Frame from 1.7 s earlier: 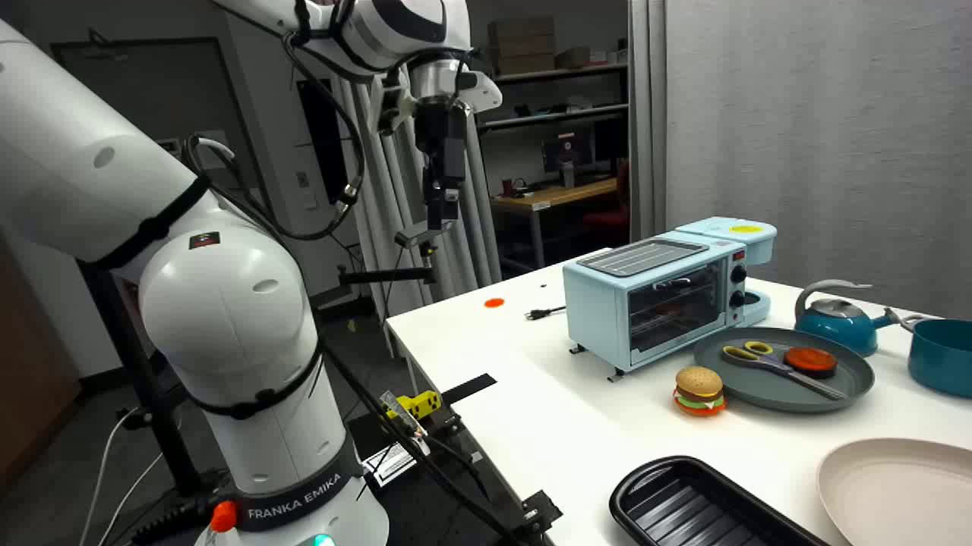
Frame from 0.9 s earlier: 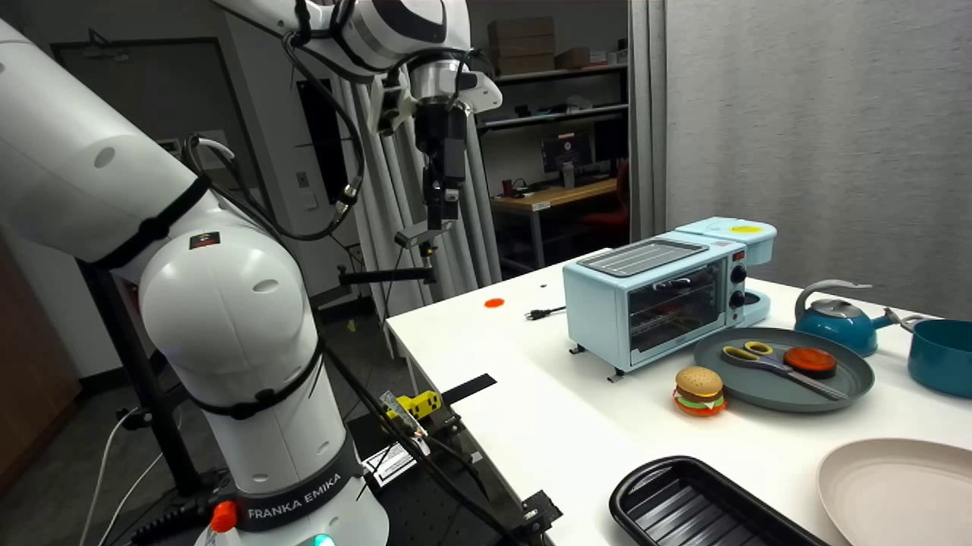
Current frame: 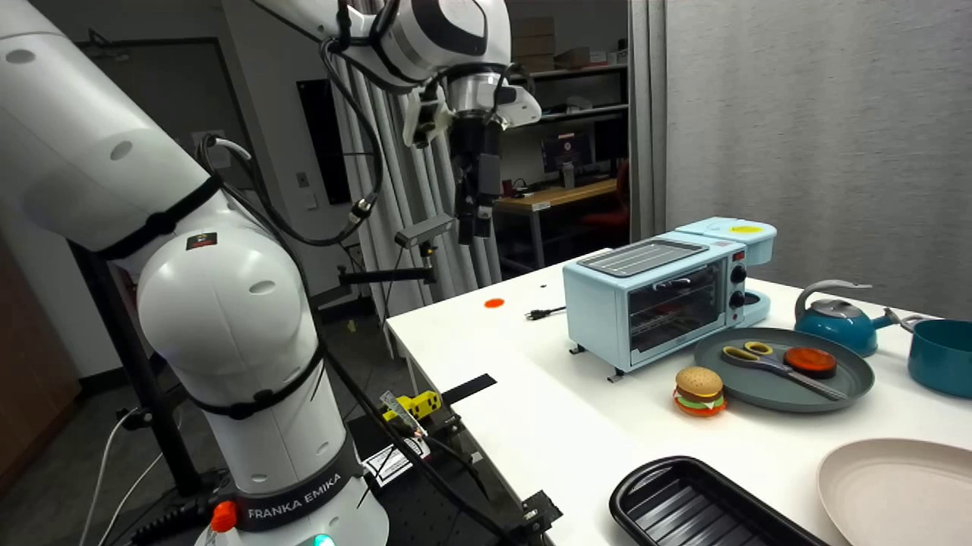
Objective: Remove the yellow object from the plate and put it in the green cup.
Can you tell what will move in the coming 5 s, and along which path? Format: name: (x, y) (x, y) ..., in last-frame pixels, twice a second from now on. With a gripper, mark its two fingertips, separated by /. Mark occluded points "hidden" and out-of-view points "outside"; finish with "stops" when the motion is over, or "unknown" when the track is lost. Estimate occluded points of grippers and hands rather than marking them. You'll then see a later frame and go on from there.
gripper: (481, 235)/(465, 243) (546, 276)/(529, 277) (617, 312)/(599, 303) (680, 319)/(664, 302) (682, 319)/(666, 301) (684, 328)/(669, 310) (763, 366)/(746, 342) (892, 426)/(847, 386) outside/(884, 387) outside/(895, 383) outside/(894, 389)

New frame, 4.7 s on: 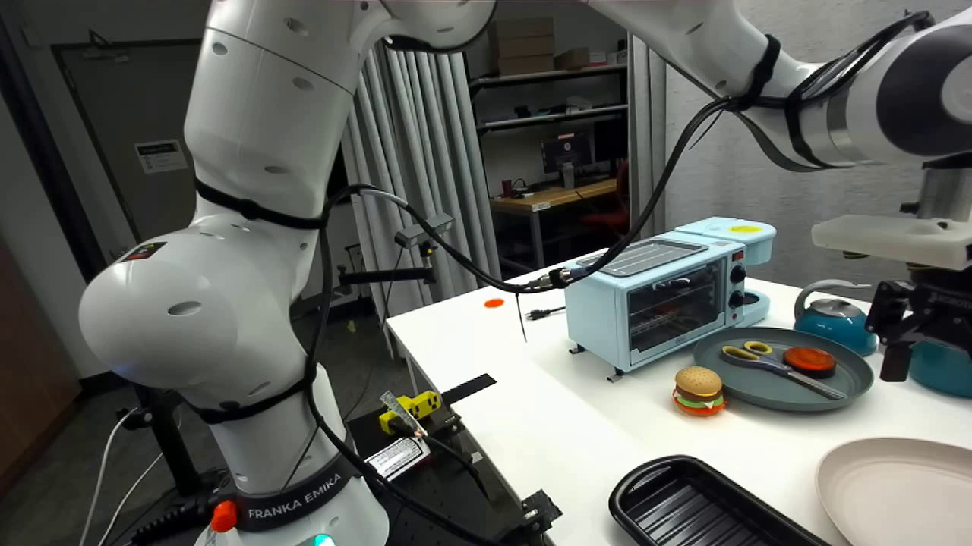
gripper: outside/(895, 383) outside/(903, 398) outside/(955, 449) outside outside outside outside outside outside outside outside

